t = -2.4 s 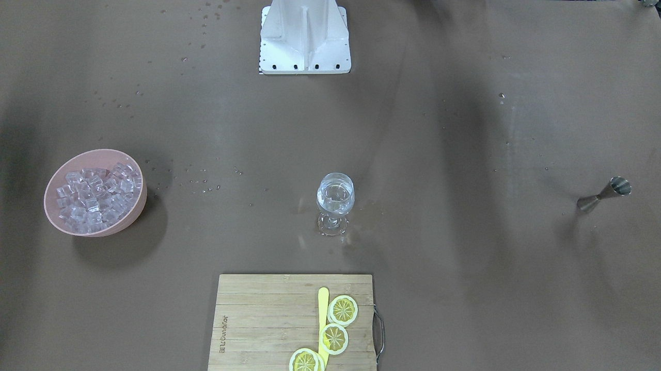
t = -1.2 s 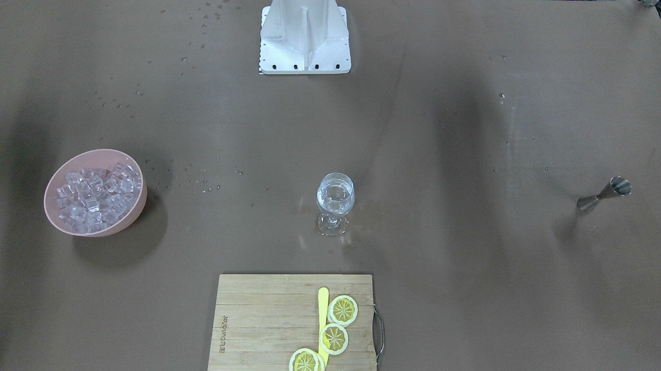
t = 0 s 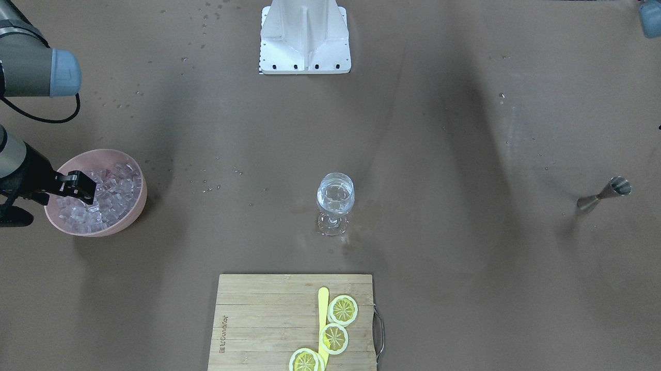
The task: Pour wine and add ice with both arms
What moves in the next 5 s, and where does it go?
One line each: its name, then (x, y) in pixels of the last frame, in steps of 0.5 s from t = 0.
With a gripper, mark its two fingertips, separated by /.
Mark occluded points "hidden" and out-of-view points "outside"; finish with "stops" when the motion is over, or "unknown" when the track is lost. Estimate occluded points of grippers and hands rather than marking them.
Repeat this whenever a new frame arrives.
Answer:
clear ice cube: (108, 201) (108, 201) (108, 201) (108, 201) (108, 201) (108, 201) (104, 197) (93, 190) (83, 182) (80, 186) (77, 189)
robot's left gripper: outside outside/(642, 147) outside/(626, 157) (657, 166)/(621, 168) (654, 177)/(617, 181) (641, 188)/(606, 192) (639, 190)/(605, 195) (632, 188)/(599, 194) (627, 191)/(598, 197) (622, 197)/(595, 203) (616, 203)/(592, 209)
robot's right gripper: (93, 200)/(52, 201) (104, 193)/(75, 193) (123, 186)/(98, 186) (129, 185)/(108, 185) (128, 194)/(109, 195) (119, 197)/(108, 197) (114, 191)/(103, 191) (106, 173)/(94, 173) (94, 176)/(82, 177) (93, 182)/(79, 183) (87, 184)/(73, 185)

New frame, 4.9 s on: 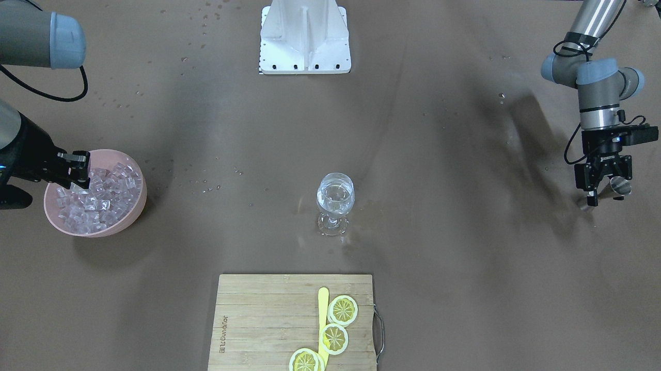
metal jigger: (606, 193) (606, 193) (606, 193) (609, 193) (606, 188) (600, 180) (593, 171) (574, 166) (547, 163) (499, 160) (449, 157)
clear ice cube: (78, 189) (72, 190) (70, 190) (68, 191) (66, 192) (63, 195) (60, 198) stops
robot's left gripper: (618, 201)/(593, 207) (614, 205)/(593, 210) (613, 205)/(594, 209) (611, 207)/(599, 210) (610, 209)/(603, 211) (599, 208)/(592, 209) (592, 191)/(584, 192) (579, 181)/(569, 182) (550, 185)/(539, 186) (499, 189)/(487, 189) (450, 185)/(438, 185)
robot's right gripper: (89, 184)/(76, 185) (83, 185)/(70, 185) (82, 185)/(68, 185) (81, 185)/(68, 185) (81, 186)/(67, 187) (81, 193)/(67, 193) (75, 194)/(61, 195) (68, 194)/(54, 195) stops

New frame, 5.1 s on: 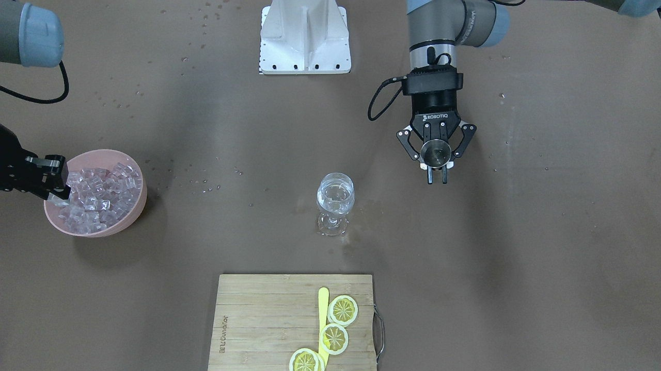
metal jigger: (436, 157) (417, 158) (399, 160) (383, 162) (377, 168) (373, 174) (373, 173) (374, 170) (375, 168) stops
robot's left gripper: (443, 184)/(431, 184) (415, 175)/(404, 176) (402, 177)/(391, 178) (396, 184)/(386, 185) (389, 188)/(379, 190) (388, 191)/(379, 193) (392, 192)/(383, 194) (393, 188)/(385, 191) (390, 182)/(382, 184) (387, 179)/(380, 182) (385, 177)/(379, 180)

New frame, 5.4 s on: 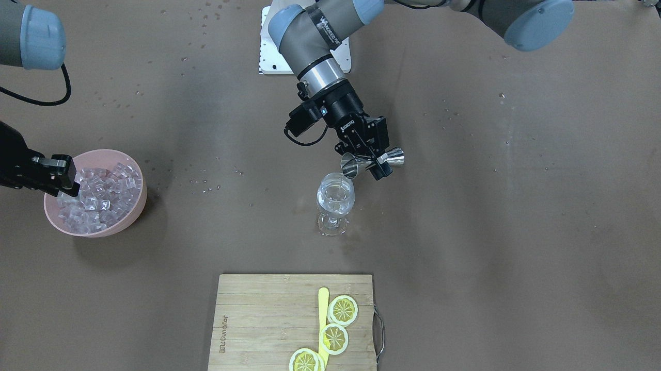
metal jigger: (371, 162) (366, 163) (360, 165) (407, 168) (489, 184) (601, 219) (644, 224) (649, 217) (646, 208) (629, 204) (619, 201)
clear ice cube: (68, 196) (70, 196) (72, 197) (113, 192) (185, 187) (286, 183) hidden hidden hidden (336, 195) (336, 195)
robot's left gripper: (388, 175)/(381, 178) (385, 174)/(379, 177) (377, 181)/(368, 183) (411, 192)/(400, 194) (501, 213)/(488, 214) (607, 245)/(595, 245) (656, 246)/(646, 246) outside/(655, 231) (654, 224)/(646, 225) (627, 219)/(619, 220) (616, 216)/(608, 217)
robot's right gripper: (79, 191)/(65, 192) (80, 191)/(65, 191) (81, 191)/(67, 191) (117, 189)/(103, 189) (198, 178)/(185, 177) (293, 178)/(280, 176) (346, 178)/(333, 176) (348, 180)/(336, 178) (359, 180)/(328, 175) (334, 182)/(287, 177) (224, 210)/(177, 206)

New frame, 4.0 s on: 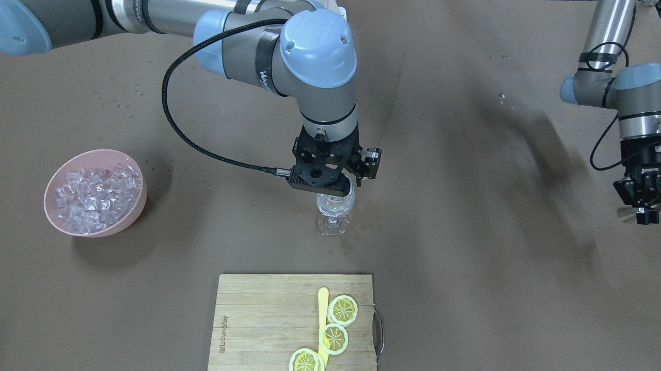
metal jigger: (646, 208) (628, 204) (619, 201) (615, 198) (611, 196) stops
robot's left gripper: (653, 224)/(645, 225) (626, 219)/(618, 220) (616, 216)/(608, 217) (613, 214)/(605, 214) (610, 213)/(602, 214) (609, 213)/(601, 214) (619, 208)/(588, 210) (620, 197)/(585, 200) (612, 192)/(578, 193) (619, 189)/(585, 190) (630, 189)/(596, 189)
robot's right gripper: (359, 180)/(327, 175) (331, 183)/(284, 177) (219, 211)/(172, 208) (75, 233)/(24, 232) outside outside outside outside outside outside outside

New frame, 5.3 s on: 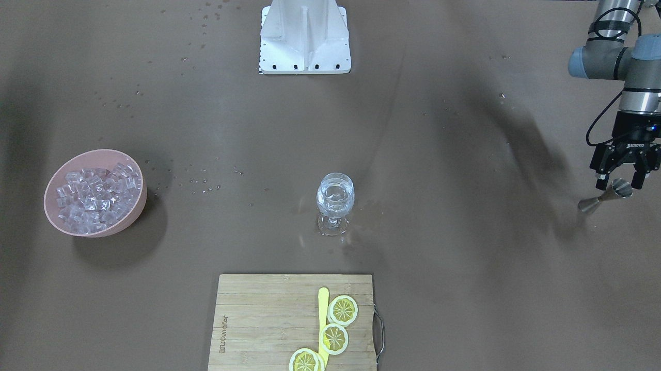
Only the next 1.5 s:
robot's left gripper: (634, 189)/(600, 189) (654, 188)/(617, 188) outside/(655, 185) outside

